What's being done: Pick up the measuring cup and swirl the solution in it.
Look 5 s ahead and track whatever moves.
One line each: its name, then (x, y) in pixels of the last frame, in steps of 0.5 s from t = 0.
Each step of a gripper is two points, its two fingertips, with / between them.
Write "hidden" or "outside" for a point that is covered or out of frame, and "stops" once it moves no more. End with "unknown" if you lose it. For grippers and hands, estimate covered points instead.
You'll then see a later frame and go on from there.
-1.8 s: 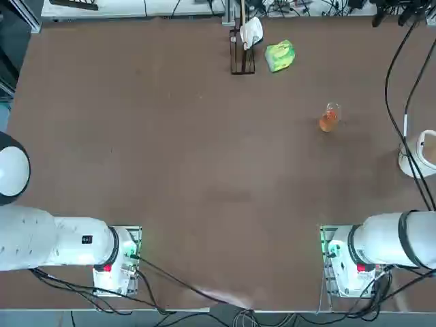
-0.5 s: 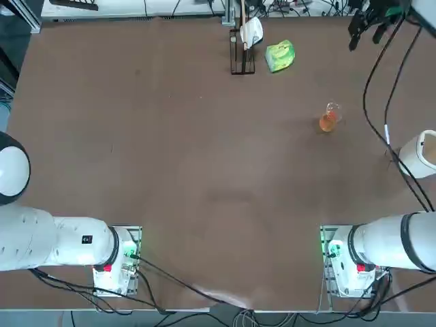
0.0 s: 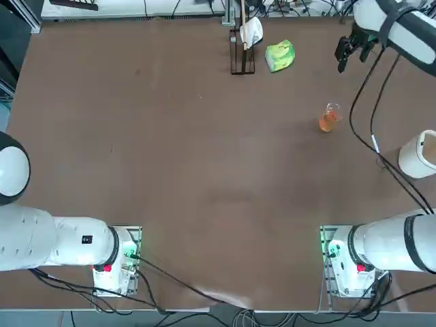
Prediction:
right gripper: (340, 72)/(362, 61) (329, 89)/(349, 78) (325, 106)/(343, 95) (322, 117)/(340, 107) (325, 124)/(341, 115) stops

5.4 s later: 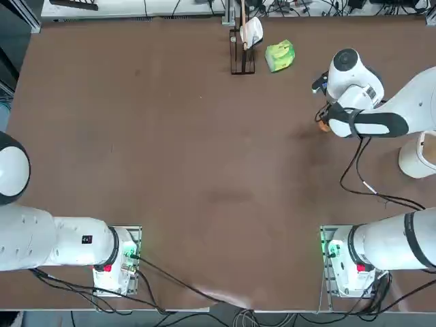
right gripper: (326, 124)/(341, 117) (326, 123)/(341, 117) (326, 123)/(340, 116) (326, 122)/(340, 116) (326, 122)/(339, 116) (327, 122)/(339, 116) (327, 121)/(338, 116) (329, 120)/(336, 116) (329, 119)/(335, 115) (330, 117)/(336, 114) (331, 115)/(337, 112)

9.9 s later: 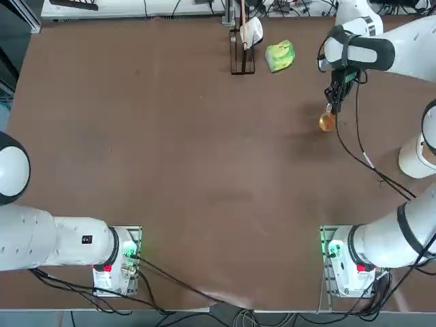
right gripper: (334, 114)/(339, 112) (337, 111)/(342, 108) (335, 106)/(340, 103) (331, 105)/(336, 103) (330, 109)/(336, 107) (336, 110)/(341, 108) (336, 105)/(342, 103) (334, 103)/(339, 101) (335, 105)/(341, 102) stops

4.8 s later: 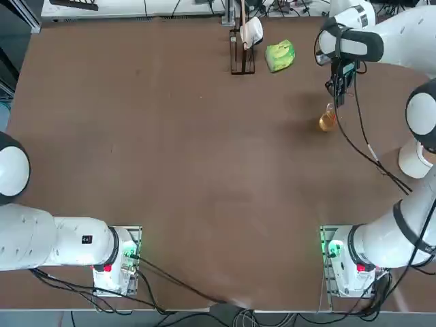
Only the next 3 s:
right gripper: (337, 107)/(343, 104) (332, 108)/(341, 104) (326, 109)/(339, 104) (324, 104)/(340, 96) (322, 97)/(341, 89) (326, 71)/(345, 63) (341, 44)/(362, 40)

